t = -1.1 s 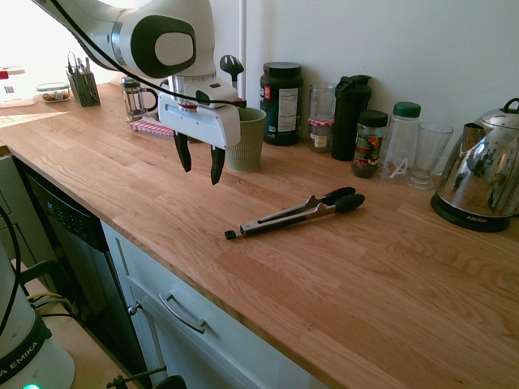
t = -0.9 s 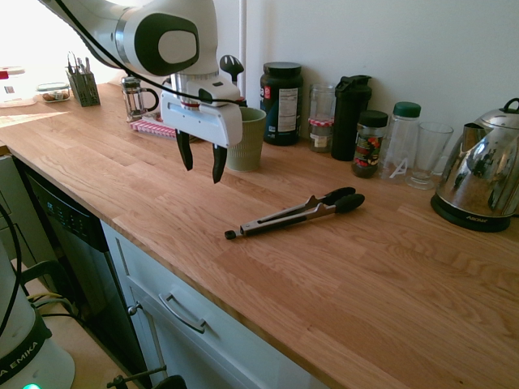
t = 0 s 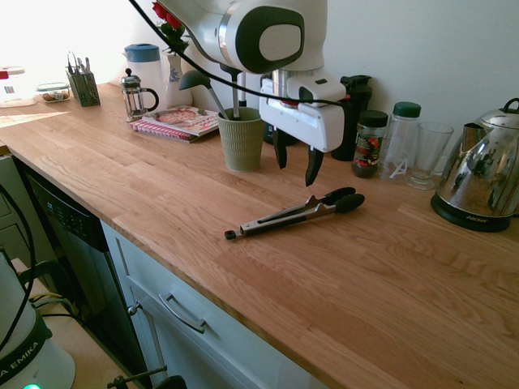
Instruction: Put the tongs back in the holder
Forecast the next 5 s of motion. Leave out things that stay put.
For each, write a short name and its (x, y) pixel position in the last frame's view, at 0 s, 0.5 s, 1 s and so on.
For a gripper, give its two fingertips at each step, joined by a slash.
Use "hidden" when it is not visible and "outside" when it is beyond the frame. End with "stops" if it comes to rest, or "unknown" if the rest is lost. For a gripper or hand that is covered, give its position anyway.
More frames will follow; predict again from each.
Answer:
black-tipped metal tongs: (299, 211) (299, 211) (297, 211) (295, 210) (293, 204) (293, 183) (267, 106) (240, 29) (249, 58) (254, 89) (254, 99)
gripper: (309, 181)/(285, 164) (322, 197)/(299, 179) (319, 199)/(299, 183) (314, 198)/(303, 189) (311, 196)/(309, 194) (308, 160)/(308, 160) (274, 38)/(274, 38) outside (248, 34)/(248, 34) (249, 69)/(249, 69) (249, 72)/(246, 71)

